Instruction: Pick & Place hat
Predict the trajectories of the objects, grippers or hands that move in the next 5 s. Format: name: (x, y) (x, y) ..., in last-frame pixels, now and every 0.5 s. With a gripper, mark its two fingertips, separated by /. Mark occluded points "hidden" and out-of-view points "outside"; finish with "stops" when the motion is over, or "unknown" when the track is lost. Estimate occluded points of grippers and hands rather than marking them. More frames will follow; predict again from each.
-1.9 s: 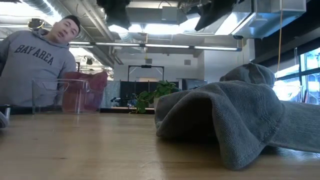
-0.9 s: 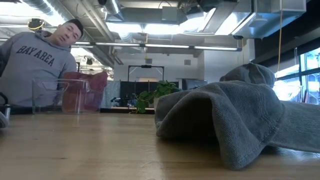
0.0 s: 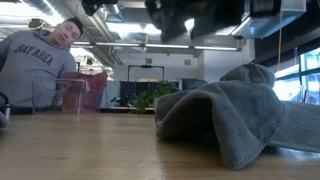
gray baseball cap: (237, 123) (235, 124) (233, 125) (238, 123) (218, 87) (211, 39) (228, 50) (244, 61) (255, 67) (254, 75) (254, 85)
robot's left gripper: (117, 2)/outside (113, 1)/outside (111, 6)/outside (110, 8)/outside (112, 11)/(110, 1) (116, 17)/(117, 10) (116, 19)/(118, 14) (116, 19)/(118, 15) (117, 22)/(119, 19) (117, 25)/(120, 22) (117, 26)/(120, 22)
robot's right gripper: (189, 33)/(164, 36) (184, 118)/(160, 113) (183, 145)/(165, 141) (179, 134)/(178, 134) (175, 44)/(175, 44) (208, 11)/(208, 11) (239, 21)/(239, 21) (248, 39)/(248, 39) (251, 45)/(252, 45) (253, 47)/(253, 47) (254, 62)/(255, 61)

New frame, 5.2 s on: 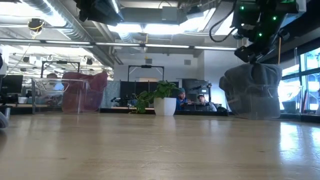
gray baseball cap: (2, 120) (2, 120) (2, 120) (2, 120) (2, 120) (2, 121) (35, 109) (88, 110) (100, 109) stops
robot's left gripper: (117, 26)/(120, 22) (84, 35)/(86, 26) outside outside outside outside (13, 120)/(6, 127) (111, 118)/(109, 121) (126, 78)/(127, 75) (109, 65)/(111, 59) (104, 80)/(107, 75)
robot's right gripper: (251, 63)/(256, 60) (221, 43)/(227, 42) (205, 30)/(210, 32) (195, 27)/(199, 30) (187, 35)/(191, 38) (186, 35)/(191, 38) (186, 34)/(190, 38) (185, 32)/(189, 36) (184, 29)/(187, 34) (180, 25)/(182, 33) (177, 35)/(178, 42)

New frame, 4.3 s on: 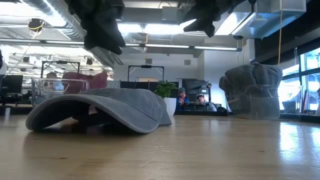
gray baseball cap: (100, 109) (100, 109) (100, 109) (100, 109) (100, 109) (101, 109) (102, 110) (134, 96) (151, 83) (154, 80) (155, 79)
robot's left gripper: (121, 53)/(123, 47) (103, 80)/(106, 75) (100, 82)/(105, 75) (89, 91)/(98, 81) (95, 104)/(104, 93) (95, 106)/(103, 95) (97, 99)/(98, 98) (129, 62)/(129, 62) (152, 33)/(152, 33) (151, 29)/(151, 29) (155, 25)/(155, 25)
robot's right gripper: (183, 21)/(184, 30) (177, 35)/(179, 42) (177, 35)/(178, 41) (178, 36)/(180, 43) (182, 40)/(183, 46) (182, 40)/(183, 46) (182, 40)/(183, 46) (181, 33)/(181, 42) (184, 36)/(185, 46) (173, 39)/(170, 51) (170, 42)/(166, 55)

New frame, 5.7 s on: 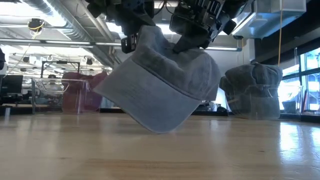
gray baseball cap: (158, 79) (175, 78) (198, 45) (220, 26) (235, 26) (248, 47) (260, 69) (264, 85) (262, 88) stops
robot's left gripper: (153, 27)/(153, 26) (147, 29)/(147, 22) (135, 31)/(136, 26) (132, 34)/(133, 29) (133, 35)/(134, 31) (133, 38)/(134, 35) (133, 39)/(134, 36) (133, 39)/(134, 36) (131, 37)/(132, 34) (113, 15)/(115, 13) (98, 7)/(98, 2)
robot's right gripper: (174, 50)/(173, 53) (179, 42)/(179, 44) (196, 13)/(196, 14) (220, 2)/(219, 2) (236, 1)/(236, 1) (264, 22)/(263, 22) (262, 44)/(262, 44) (260, 62)/(259, 61) (258, 52)/(255, 48) (251, 17)/(252, 21) (248, 7)/(245, 16)

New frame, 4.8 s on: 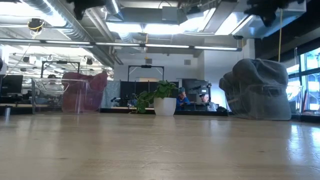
robot's left gripper: (107, 3)/outside (96, 26)/(96, 21) (94, 47)/(94, 42) (93, 55)/(94, 51) (93, 59)/(93, 55) stops
robot's right gripper: (245, 2)/(243, 11) (248, 15)/(245, 24) (247, 20)/(245, 28) (245, 26)/(243, 33) (245, 39)/(243, 45) (247, 42)/(245, 49) (247, 47)/(246, 52) stops

